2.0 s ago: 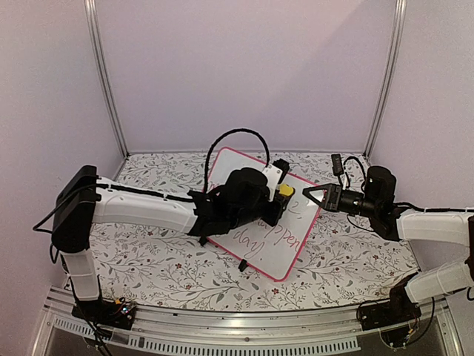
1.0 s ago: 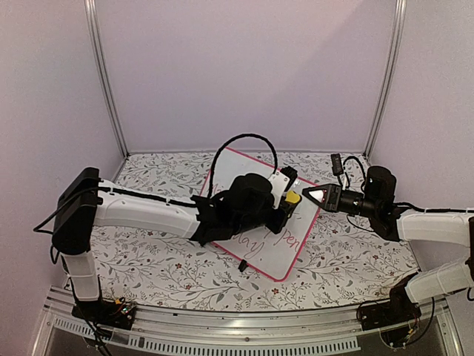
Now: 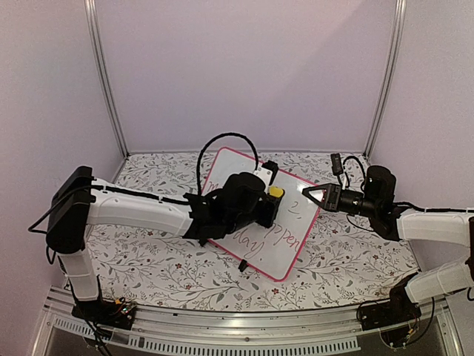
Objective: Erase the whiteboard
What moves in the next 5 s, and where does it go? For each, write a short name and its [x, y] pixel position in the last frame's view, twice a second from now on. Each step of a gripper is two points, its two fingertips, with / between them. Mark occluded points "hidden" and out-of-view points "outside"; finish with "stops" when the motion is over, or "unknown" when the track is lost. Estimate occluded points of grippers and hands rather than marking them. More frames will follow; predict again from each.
yellow and black eraser: [274, 198] [287, 206] [289, 209] [290, 206] [291, 202] [290, 211] [288, 222] [288, 228] [290, 221] [292, 218] [291, 223]
robot's left gripper: [270, 197]/[276, 200] [285, 204]/[291, 208] [286, 206]/[291, 210] [258, 196]/[264, 198] [289, 202]/[294, 205] [289, 205]/[295, 209] [280, 232]/[286, 235] [281, 227]/[287, 230] [284, 218]/[289, 221] [287, 214]/[293, 218] [281, 223]/[287, 227]

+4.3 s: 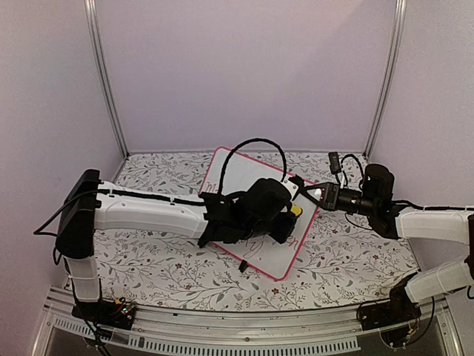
yellow and black eraser: [292, 217] [291, 221] [291, 226] [289, 226] [278, 223] [237, 194] [200, 178] [190, 180] [197, 183] [198, 189] [195, 201]
robot's left gripper: [287, 214]/[293, 217] [285, 219]/[291, 223] [278, 227]/[284, 230] [296, 221]/[301, 225] [265, 222]/[271, 226] [234, 195]/[240, 197] [177, 169]/[183, 171] [186, 182]/[191, 185] [196, 181]/[200, 184] [195, 188]/[200, 190] [191, 202]/[196, 204]

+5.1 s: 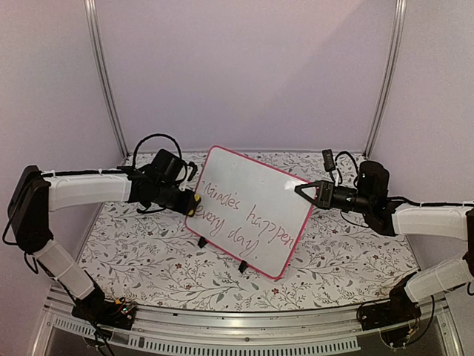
yellow and black eraser: [193, 205] [207, 183] [200, 195] [194, 201] [198, 181] [191, 197] [190, 203] [200, 185] [194, 199] [197, 197] [205, 189]
robot's left gripper: [190, 204]/[195, 205] [205, 179]/[210, 180] [196, 198]/[201, 199] [190, 198]/[195, 199] [195, 181]/[200, 182] [184, 204]/[189, 205] [188, 203]/[193, 204] [197, 184]/[202, 185] [192, 197]/[197, 198] [196, 195]/[201, 196] [202, 188]/[207, 189]

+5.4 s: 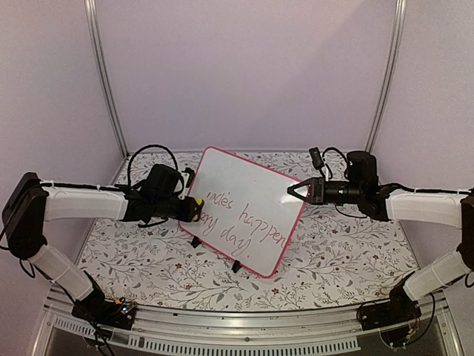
yellow and black eraser: [197, 209] [207, 191] [207, 202] [207, 203] [204, 203] [197, 213] [209, 199] [215, 196] [214, 205] [215, 200] [211, 205]
robot's left gripper: [194, 209]/[199, 210] [204, 192]/[209, 193] [204, 202]/[209, 203] [203, 202]/[208, 203] [205, 192]/[210, 193] [193, 215]/[198, 216] [215, 184]/[220, 185] [213, 202]/[218, 204] [209, 209]/[213, 210] [216, 195]/[220, 197] [203, 213]/[207, 215]

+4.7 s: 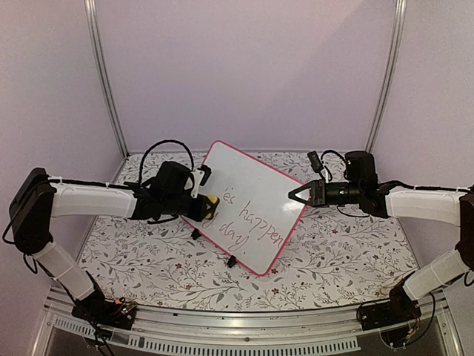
yellow and black eraser: [211, 207] [212, 203] [219, 193] [209, 211] [216, 199] [207, 213] [215, 199] [213, 203] [209, 212] [212, 209] [216, 206]
robot's left gripper: [208, 205]/[213, 207] [209, 202]/[213, 203] [217, 190]/[222, 191] [205, 213]/[210, 214] [215, 197]/[220, 198] [202, 216]/[207, 217] [217, 189]/[222, 191] [208, 207]/[213, 209] [212, 200]/[216, 202] [222, 187]/[226, 189] [213, 206]/[218, 207]

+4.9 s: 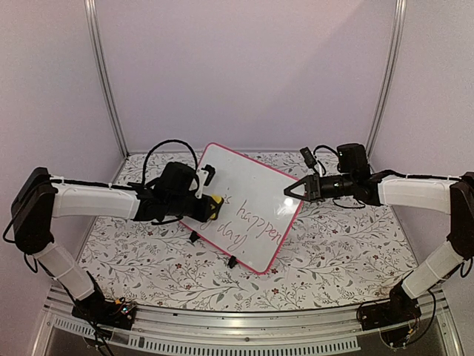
yellow and black eraser: [215, 207] [222, 199] [218, 210] [223, 205] [216, 215] [223, 204] [221, 212] [218, 220] [224, 214] [239, 194] [237, 208]
robot's left gripper: [213, 206]/[217, 208] [221, 197]/[226, 198] [214, 212]/[218, 213] [221, 204]/[226, 206] [213, 215]/[218, 217] [222, 199]/[227, 201] [223, 192]/[228, 195] [217, 219]/[222, 222] [220, 212]/[225, 215] [237, 191]/[242, 193] [235, 208]/[239, 211]

